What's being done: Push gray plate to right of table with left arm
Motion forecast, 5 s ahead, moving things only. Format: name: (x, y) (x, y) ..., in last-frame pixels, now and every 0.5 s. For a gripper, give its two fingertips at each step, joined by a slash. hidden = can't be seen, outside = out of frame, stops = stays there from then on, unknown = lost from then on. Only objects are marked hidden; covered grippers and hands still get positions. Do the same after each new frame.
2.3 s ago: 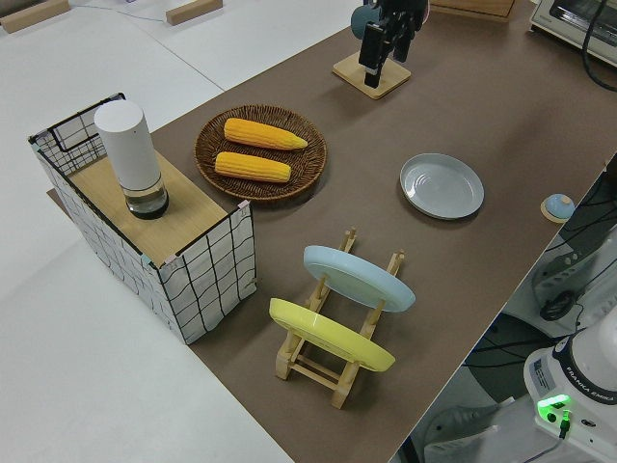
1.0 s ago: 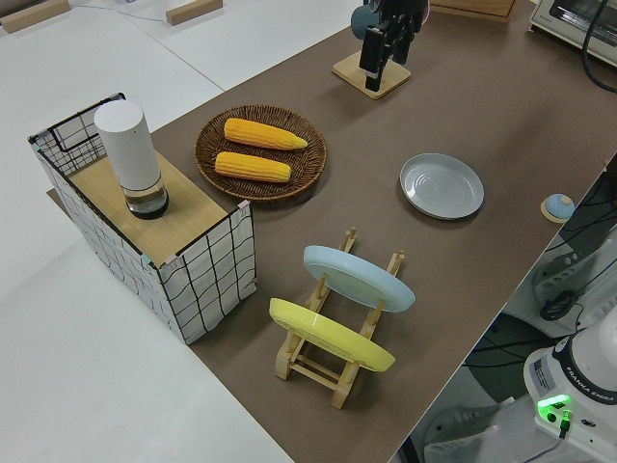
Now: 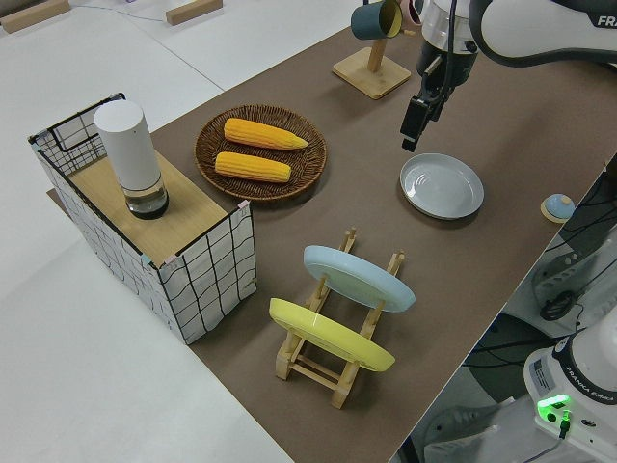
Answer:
gray plate: (442, 186) (442, 186) (442, 186) (442, 186) (442, 186) (442, 186) (442, 185) (445, 179) (452, 168) (458, 158) (471, 140)
black robot gripper: (408, 150)/(433, 120) (412, 178)/(436, 147) (417, 204)/(440, 172) (418, 215)/(440, 183) (420, 222)/(439, 193) (421, 218)/(434, 198) (423, 214)/(429, 204) (430, 206)/(433, 200) (441, 196)/(444, 191) (451, 187)/(454, 181) (469, 169)/(472, 164)

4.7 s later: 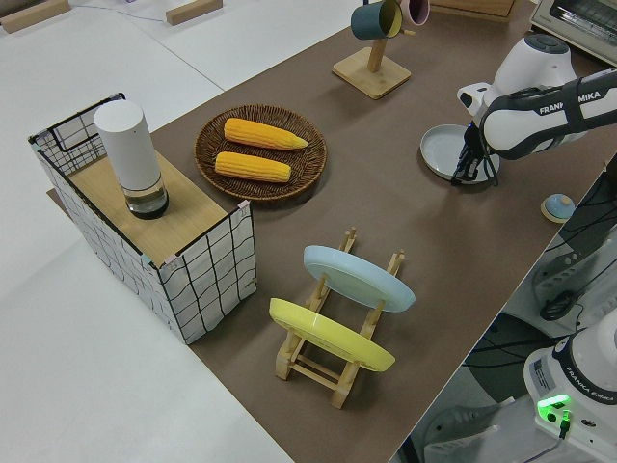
gray plate: (460, 154) (477, 133) (484, 125) (490, 119) (495, 113) stops
black robot gripper: (455, 183)/(458, 177) (477, 162)/(480, 157) (486, 155)/(492, 143) (492, 151)/(501, 132) (498, 146)/(511, 121) (492, 142)/(507, 115) (473, 130)/(490, 105) (451, 117)/(469, 93) (432, 86)/(454, 62) (414, 56)/(440, 31) (405, 52)/(431, 27)

